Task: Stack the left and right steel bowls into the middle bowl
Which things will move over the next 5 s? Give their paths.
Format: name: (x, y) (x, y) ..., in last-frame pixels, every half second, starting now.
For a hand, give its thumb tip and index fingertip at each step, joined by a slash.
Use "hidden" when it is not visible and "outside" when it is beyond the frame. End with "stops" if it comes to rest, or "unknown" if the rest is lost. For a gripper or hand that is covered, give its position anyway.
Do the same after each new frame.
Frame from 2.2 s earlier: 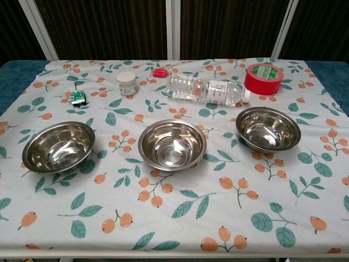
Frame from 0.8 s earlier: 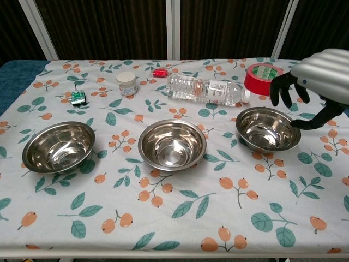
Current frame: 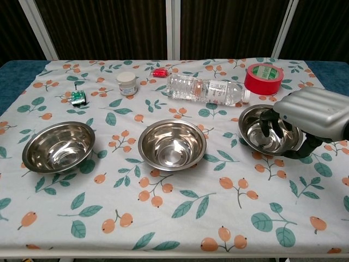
steel bowl: (271, 130) (269, 130) (266, 128) (263, 127) (233, 112) (182, 111) (167, 127) (169, 141) (172, 145) stops
left robot hand: outside outside outside outside outside outside outside outside outside (0, 172)/(19, 125) (6, 178)/(47, 132)
right robot hand: (283, 154)/(267, 136) (285, 157)/(268, 139) (272, 151)/(269, 143) (270, 154)/(271, 148) (241, 142)/(244, 135) (195, 142)/(196, 136) (185, 156)/(178, 147) (198, 154)/(174, 133) (242, 79)/(212, 55) (307, 22)/(284, 0) outside

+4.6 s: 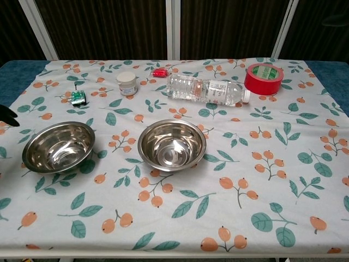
steel bowl: (59, 148) (59, 148) (59, 148) (59, 148) (59, 148) (65, 145) (65, 137) (86, 123) (139, 118) (171, 130) (172, 145)
left robot hand: (0, 172)/(19, 125) (8, 180)/(57, 134) (15, 183)/(54, 154) (32, 183)/(56, 165) (40, 174)/(45, 165) (48, 168)/(46, 163) (48, 166)/(46, 160) (68, 156)/(67, 150) (116, 149)/(118, 143) (145, 155)/(149, 148) (106, 135)/(138, 111)

